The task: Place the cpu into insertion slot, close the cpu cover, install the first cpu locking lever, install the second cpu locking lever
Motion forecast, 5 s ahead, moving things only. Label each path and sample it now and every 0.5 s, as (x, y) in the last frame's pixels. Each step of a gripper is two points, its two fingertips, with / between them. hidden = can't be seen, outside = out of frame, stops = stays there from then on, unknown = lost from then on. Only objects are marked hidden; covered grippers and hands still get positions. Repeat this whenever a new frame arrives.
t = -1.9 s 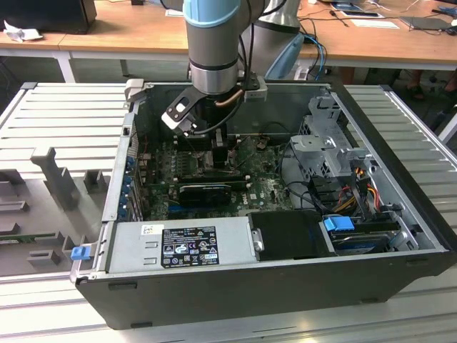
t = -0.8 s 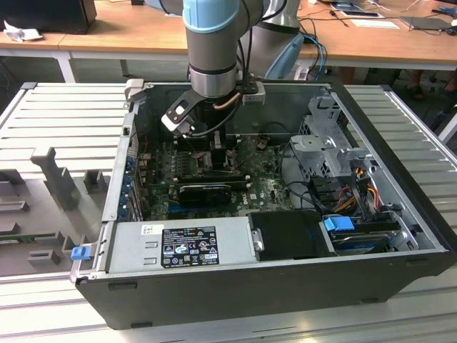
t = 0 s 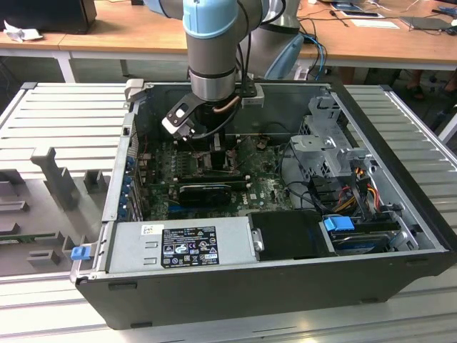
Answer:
gripper: (218, 172)/(216, 158) (218, 172)/(216, 158) (218, 172)/(216, 156) (218, 172)/(216, 155) (218, 169)/(216, 153) (218, 165)/(217, 157) (217, 159)/(217, 159) (217, 158)/(217, 158) (217, 157)/(217, 157) (223, 157)/(223, 157) (224, 151)/(224, 151)

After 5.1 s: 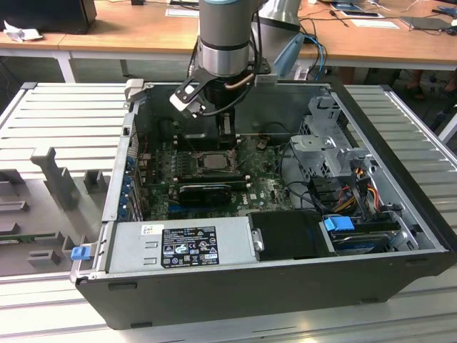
gripper: (225, 149)/(225, 149) (226, 140)/(225, 140) (228, 140)/(228, 140) (232, 140)/(232, 140) (240, 141)/(240, 141) (249, 141)/(249, 141) (255, 142)/(254, 142) (263, 142)/(263, 142) (263, 146)/(263, 146) (259, 147)/(259, 146) (257, 147)/(257, 146)

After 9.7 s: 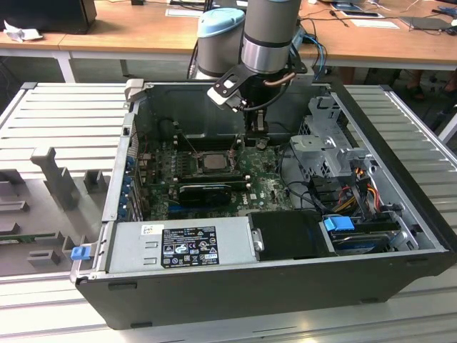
metal CPU socket cover: (235, 151) (234, 151) (234, 151) (233, 151) (231, 151) (223, 155) (216, 160) stops
gripper: (249, 147)/(249, 147) (248, 147)/(248, 147) (247, 147)/(247, 147) (245, 147)/(245, 147) (241, 147)/(241, 147) (237, 147)/(237, 147) (232, 148)/(232, 148) (231, 151)/(231, 151) (227, 154)/(227, 154) (218, 157)/(218, 157) (212, 160)/(212, 160)

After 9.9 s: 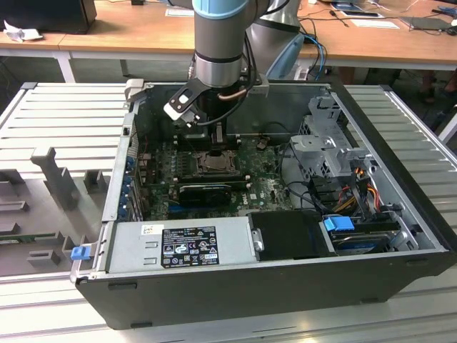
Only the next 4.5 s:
gripper: (215, 157)/(215, 157) (215, 156)/(215, 156) (215, 155)/(215, 155) (215, 154)/(215, 154) (216, 154)/(216, 153) (216, 153)/(216, 152) (216, 151)/(216, 151) (216, 148)/(216, 148) (216, 145)/(216, 145) (216, 142)/(216, 141)

